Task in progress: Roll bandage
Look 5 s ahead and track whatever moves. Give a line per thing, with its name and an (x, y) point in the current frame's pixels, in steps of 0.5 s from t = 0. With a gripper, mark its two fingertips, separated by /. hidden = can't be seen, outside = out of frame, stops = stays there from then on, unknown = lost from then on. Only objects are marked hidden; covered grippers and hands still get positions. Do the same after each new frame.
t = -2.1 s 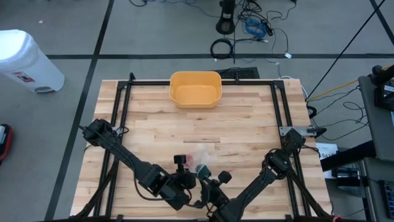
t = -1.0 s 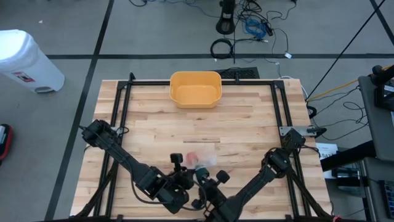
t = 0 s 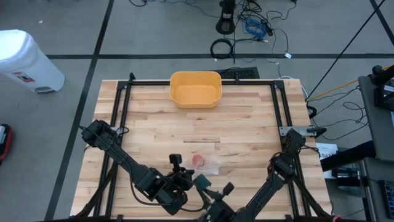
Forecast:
clear zip bag: (204, 160) (201, 157) (199, 159) (198, 161) (196, 164) (190, 168) (186, 171) (181, 177) (172, 185) (176, 194) (174, 198)
green bandage roll: (201, 182) (199, 175) (197, 171) (196, 174) (195, 176) (192, 177) (188, 179) (183, 185) (176, 192) (177, 193) (175, 195)
pink bandage roll: (198, 160) (195, 158) (193, 160) (192, 162) (191, 164) (184, 172) (180, 176) (175, 181) (168, 189) (171, 195) (170, 201)
robot's left gripper: (194, 170)/(194, 171) (193, 171)/(193, 172) (189, 175)/(189, 176) (190, 178)/(190, 179) (193, 185)/(193, 186) (192, 186)/(192, 187) (192, 189)/(192, 190) (188, 197)/(187, 198) (180, 209)/(179, 210) (179, 210)/(178, 211) (178, 212)/(178, 213)
robot's right gripper: (198, 187)/(199, 186) (195, 179)/(195, 178) (194, 177)/(195, 176) (194, 180)/(194, 179) (192, 181)/(193, 180) (189, 183)/(190, 182) (184, 184)/(186, 181) (184, 195)/(185, 191) (179, 198)/(180, 194) (173, 202)/(174, 198) (170, 200)/(170, 195)

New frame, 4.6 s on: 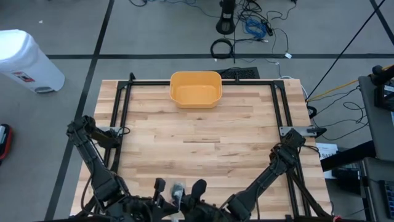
clear zip bag: (177, 196) (174, 199) (171, 201) (167, 204) (171, 202) (174, 200) (176, 200) (176, 201) (181, 206) (184, 203) (187, 201)
green bandage roll: (177, 192) (174, 196) (170, 199) (167, 203) (170, 200) (174, 197) (176, 198) (176, 200) (185, 208) (188, 204) (191, 199)
pink bandage roll: (172, 196) (170, 202) (167, 208) (165, 214) (169, 210) (173, 207) (175, 205) (174, 203) (176, 201) (178, 198) (180, 195)
robot's left gripper: (178, 211)/(178, 212) (178, 212)/(178, 213) (174, 213)/(174, 214) (172, 213)/(172, 214) (172, 213)/(172, 214) (172, 212)/(172, 213) (172, 212)/(172, 213) (172, 212)/(172, 213) (173, 212)/(172, 213) (178, 205)/(178, 206) (183, 200)/(182, 201)
robot's right gripper: (173, 200)/(174, 196) (168, 195)/(169, 191) (166, 200)/(167, 195) (162, 212)/(162, 207) (164, 220)/(163, 206) outside/(170, 208) (175, 219)/(174, 204) (176, 220)/(174, 205) outside/(189, 221) outside outside/(192, 215)

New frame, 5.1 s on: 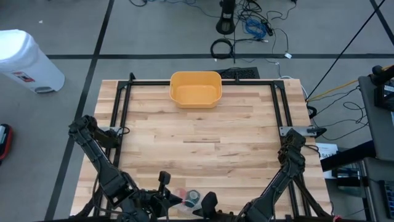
clear zip bag: (187, 200) (189, 196) (192, 191) (194, 189) (200, 202) (203, 201) (205, 195) (204, 186) (202, 184) stops
green bandage roll: (192, 198) (192, 192) (191, 187) (193, 183) (202, 192) (207, 195) (211, 197) hidden (206, 184) stops
pink bandage roll: (180, 194) (184, 197) (190, 193) (195, 192) (202, 212) (203, 211) (203, 202) (200, 190) (193, 184) stops
robot's left gripper: (183, 200)/(183, 201) (186, 196)/(186, 197) (187, 195)/(187, 196) (189, 192)/(189, 193) (194, 186)/(194, 187) (195, 185)/(195, 186) (197, 184)/(196, 185) (193, 181)/(193, 182) stops
robot's right gripper: (194, 220)/(192, 213) (197, 206)/(194, 199) (201, 196)/(198, 191) (199, 187)/(199, 187) (204, 199)/(204, 199) (208, 201)/(208, 201) (206, 187)/(206, 187) (206, 192)/(205, 184) (215, 201)/(216, 190) (211, 197)/(212, 186) (208, 190)/(209, 183)

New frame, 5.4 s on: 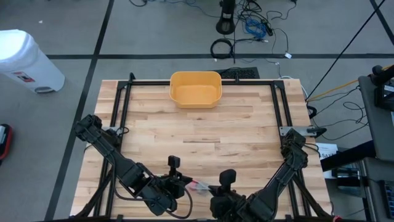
green bandage roll: (203, 187) (209, 187) (211, 188) (213, 188) (214, 189) stops
pink bandage roll: (191, 185) (199, 189) (201, 190) (203, 190) stops
robot's left gripper: (193, 178)/(193, 179) (186, 183)/(185, 194) (170, 173)/(171, 185) (170, 179)/(173, 191) (169, 177)/(173, 188) (173, 185)/(175, 196) (177, 181)/(180, 192) (175, 179)/(178, 191) (179, 182)/(181, 194) (184, 186)/(185, 197) (184, 189)/(184, 194)

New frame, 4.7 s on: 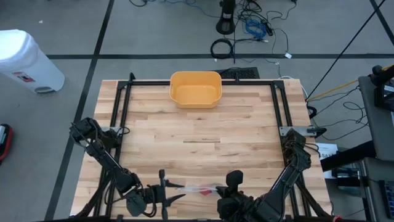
clear zip bag: (199, 189) (199, 190) (199, 190) (198, 190) (196, 189) (192, 189) (189, 187) (189, 187) hidden hidden (190, 189)
green bandage roll: (216, 188) (216, 188) (216, 188) (213, 189) (206, 190) (202, 191) hidden hidden hidden hidden hidden
pink bandage roll: (206, 191) (206, 191) (206, 191) (203, 190) (196, 189) (191, 187) hidden hidden hidden hidden hidden
robot's left gripper: (184, 188)/(185, 196) (184, 189)/(184, 193) (183, 189)/(183, 192) (183, 190)/(183, 190) (183, 184)/(183, 184) stops
robot's right gripper: (216, 187)/(216, 187) (216, 187)/(216, 187) (216, 187)/(216, 187) (216, 187)/(216, 187) (211, 191)/(212, 184) (184, 191)/(185, 183) (179, 190)/(180, 183) (180, 187)/(180, 181) (179, 184)/(179, 183) (180, 185)/(180, 184) (183, 186)/(183, 185)

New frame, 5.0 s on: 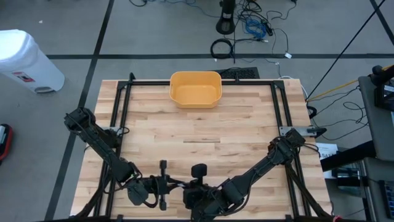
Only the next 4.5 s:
pink bandage roll: hidden (188, 196) (184, 194) (181, 193) (180, 192) (182, 190) (181, 191) stops
robot's left gripper: (184, 184)/(184, 184) (183, 186)/(183, 186) (181, 190)/(181, 190) (177, 190)/(177, 190) stops
robot's right gripper: (183, 186)/(183, 185) (191, 186)/(191, 185) (203, 190)/(203, 189) (217, 189)/(217, 188) (223, 194)/(223, 193) (225, 197)/(225, 196) (228, 203)/(228, 194) (228, 208)/(230, 199) (216, 199)/(220, 191) (215, 196)/(219, 189)

